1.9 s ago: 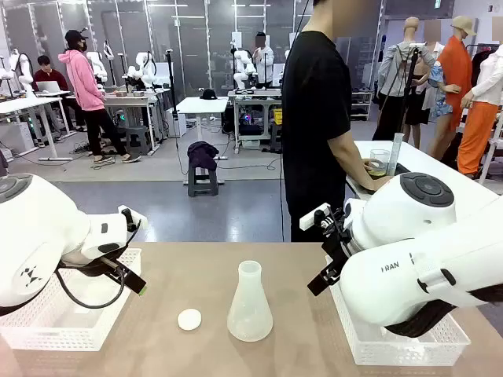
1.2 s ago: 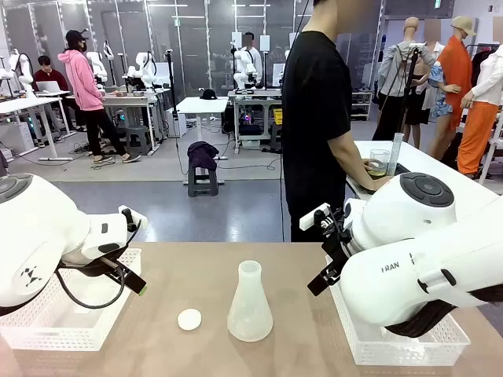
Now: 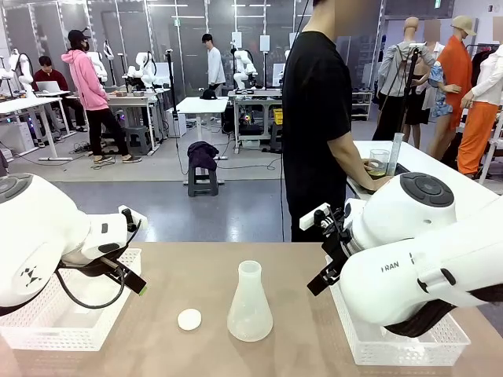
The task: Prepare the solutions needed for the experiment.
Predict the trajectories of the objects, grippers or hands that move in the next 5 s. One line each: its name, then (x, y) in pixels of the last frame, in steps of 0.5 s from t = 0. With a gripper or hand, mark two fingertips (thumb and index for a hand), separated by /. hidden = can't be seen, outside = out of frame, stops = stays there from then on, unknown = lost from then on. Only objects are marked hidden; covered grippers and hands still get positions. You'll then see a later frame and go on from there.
clear graduated cylinder: (395, 156) (394, 155) (394, 155) (370, 149) (319, 150) (260, 152) (218, 155) (208, 162) (206, 176) (204, 189) (201, 201)
clear measuring cup with handle: (379, 163) (379, 162) (379, 162) (370, 154) (345, 152) (303, 156) (263, 157) (255, 166) (259, 180) (263, 195) (267, 206)
hand on the left: (390, 177)/(395, 184) (389, 174)/(395, 180) (389, 170)/(395, 174) (372, 161)/(376, 165) (321, 159)/(324, 165) (263, 160)/(266, 166) (222, 160)/(221, 168) (215, 167)/(211, 175) (213, 182)/(208, 191) (212, 196)/(206, 207) (210, 209)/(204, 220)
hand on the right: (372, 160)/(375, 167) (372, 159)/(375, 166) (372, 158)/(376, 164) (362, 148)/(370, 153) (334, 146)/(353, 148) (295, 148)/(317, 154) (259, 151)/(276, 157) (248, 156)/(267, 163) (252, 169)/(273, 178) (256, 182)/(278, 193) (259, 192)/(282, 204)
robot's left gripper: (143, 293)/(117, 276) (136, 279)/(111, 274) (102, 211)/(92, 231) (95, 194)/(102, 226) (96, 198)/(102, 230) stops
robot's right gripper: (339, 271)/(312, 291) (333, 257)/(304, 267) (354, 235)/(327, 230) (356, 222)/(332, 208) (358, 225)/(333, 217) (372, 223)/(350, 236) (382, 201)/(374, 221) (384, 199)/(377, 220) (381, 202)/(378, 223) (376, 222)/(384, 245) (378, 245)/(386, 265)

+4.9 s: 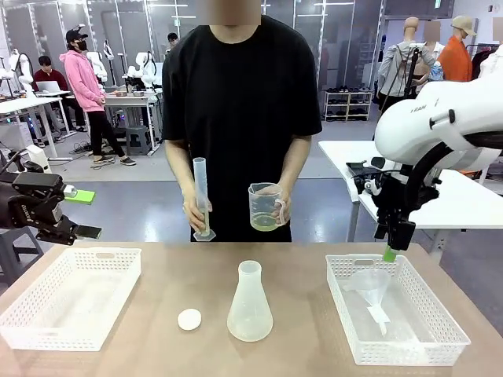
clear plastic funnel: (372, 295) (372, 295) (372, 295) (372, 295) (372, 295) (371, 286) (369, 267) (366, 238) (364, 217) (362, 213) (316, 201)
clear graduated cylinder: (202, 200) (198, 204) (195, 207) (195, 208) (203, 209) (211, 210) stops
hand on the left: (211, 208)/(204, 220) (207, 211)/(202, 223) (204, 214)/(200, 225) (205, 214)/(200, 225) (213, 216)/(206, 225) (221, 212)/(216, 225) (224, 211)/(219, 223) stops
robot's right gripper: (379, 240)/(387, 261) (378, 259)/(387, 278) (377, 271)/(388, 289) (375, 277)/(384, 289) (377, 281)/(379, 284) (380, 276)/(381, 276) (376, 266)/(377, 267) (376, 229)/(377, 230) (375, 206)/(376, 207) (374, 207)/(375, 208) (331, 194)/(332, 195)

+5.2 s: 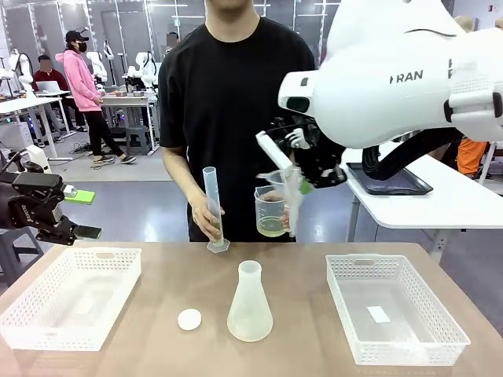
clear plastic funnel: (287, 193) (270, 194) (254, 195) (248, 202) (247, 216) (246, 229) (246, 241) (245, 253) (246, 258) stops
robot's right gripper: (298, 187)/(300, 189) (265, 190)/(267, 191) (264, 190)/(266, 192) (265, 196)/(266, 198) (264, 214)/(265, 215) (261, 225)/(263, 226) (259, 239)/(261, 241) (257, 252)/(262, 257) (249, 245)/(271, 266) stops

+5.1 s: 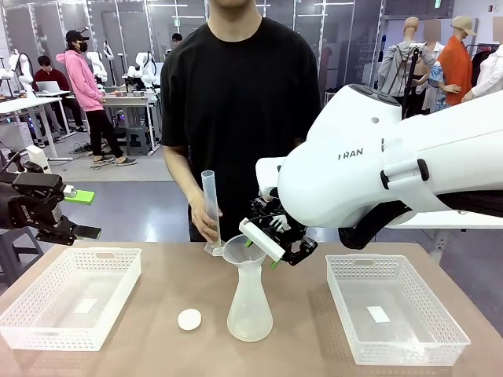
clear graduated cylinder: (212, 213) (204, 215) (195, 216) (197, 222) (200, 223) (200, 221) (199, 219) (199, 216) (199, 214) (200, 210) (202, 206)
clear measuring cup with handle: (276, 212) (282, 209) (288, 206) (294, 210) (294, 217) (296, 218) (296, 218) (296, 218) (295, 216) (291, 214) (286, 212)
hand on the left: (222, 214)/(216, 225) (213, 215)/(206, 227) (204, 217)/(197, 229) (197, 214)/(193, 233) (201, 215)/(192, 233) (201, 213)/(190, 229) (201, 210)/(189, 225) (201, 207)/(189, 222) (202, 205)/(189, 219) (204, 203)/(190, 216) (207, 200)/(191, 212)
hand on the right: (268, 196)/(295, 210) (271, 195)/(301, 203) (274, 193)/(308, 197) (277, 203)/(308, 193) (275, 218)/(298, 196) (280, 218)/(293, 198) (281, 218)/(289, 200) (281, 218)/(288, 199) (281, 218)/(284, 197) (280, 218)/(275, 195) (279, 217)/(266, 194)
robot's right gripper: (249, 245)/(271, 266) (260, 221)/(283, 243) (336, 208)/(351, 234) (355, 230)/(356, 248) (356, 229)/(359, 247) (368, 237)/(367, 234) (356, 227)/(361, 202) (350, 225)/(355, 198) (352, 224)/(358, 197) (354, 230)/(362, 194) (356, 236)/(364, 196)

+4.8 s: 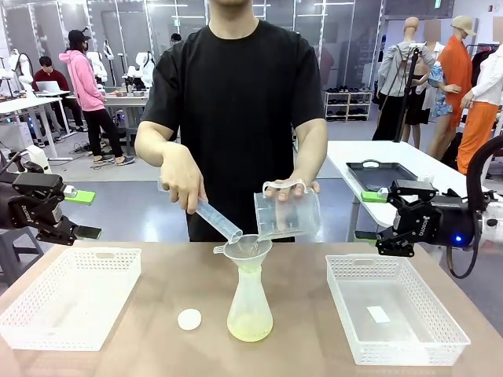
clear graduated cylinder: (201, 207) (202, 205) (204, 207) (203, 210) (201, 210) (204, 208) (221, 208) (286, 201) (320, 219) (342, 244) (351, 254)
clear measuring cup with handle: (288, 213) (283, 211) (289, 214) (284, 211) (281, 209) (283, 204) (301, 206) (359, 218) (378, 240) (385, 264) (387, 273)
hand on the left: (206, 200)/(191, 213) (207, 199)/(192, 210) (209, 201)/(195, 214) (209, 207)/(200, 218) (209, 210)/(204, 220) (212, 207)/(207, 218) (228, 205)/(226, 216) (287, 199)/(292, 214) (311, 214)/(315, 229) (323, 234)/(325, 248) (278, 240)/(276, 251)
hand on the right: (280, 218)/(269, 193) (279, 216)/(263, 195) (278, 219)/(276, 195) (273, 206)/(288, 201) (270, 195)/(297, 205) (273, 188)/(301, 201) (285, 194)/(319, 202) (341, 206)/(379, 208) (357, 222)/(398, 223) (361, 238)/(406, 242) (325, 239)/(353, 243)
robot's right gripper: (355, 235)/(363, 196) (356, 236)/(364, 195) (356, 236)/(364, 195) (356, 236)/(364, 195) (356, 236)/(364, 195) (356, 238)/(362, 198) (353, 229)/(353, 192) (322, 213)/(300, 193) (306, 222)/(276, 214) (308, 220)/(278, 213) (292, 220)/(263, 216)

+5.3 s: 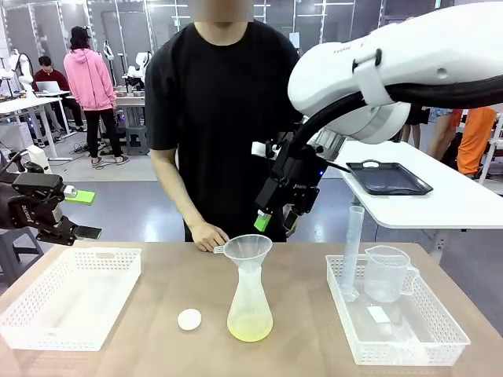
clear plastic funnel: (247, 257) (247, 257) (247, 257) (247, 257) (247, 257) (247, 256) (246, 253) (242, 235) (258, 214) (288, 196) (356, 189)
hand on the right: (288, 233)/(296, 238) (288, 235)/(295, 240) (292, 236)/(299, 242) (296, 238)/(303, 243) stops
robot's right gripper: (286, 229)/(259, 228) (284, 242)/(258, 242) (277, 250)/(252, 250) (269, 251)/(253, 251) (261, 252)/(257, 252) (259, 251)/(258, 251) (256, 248)/(255, 248) (253, 229)/(252, 229) (257, 202)/(256, 202) (299, 185)/(298, 185) (393, 190)/(391, 190)

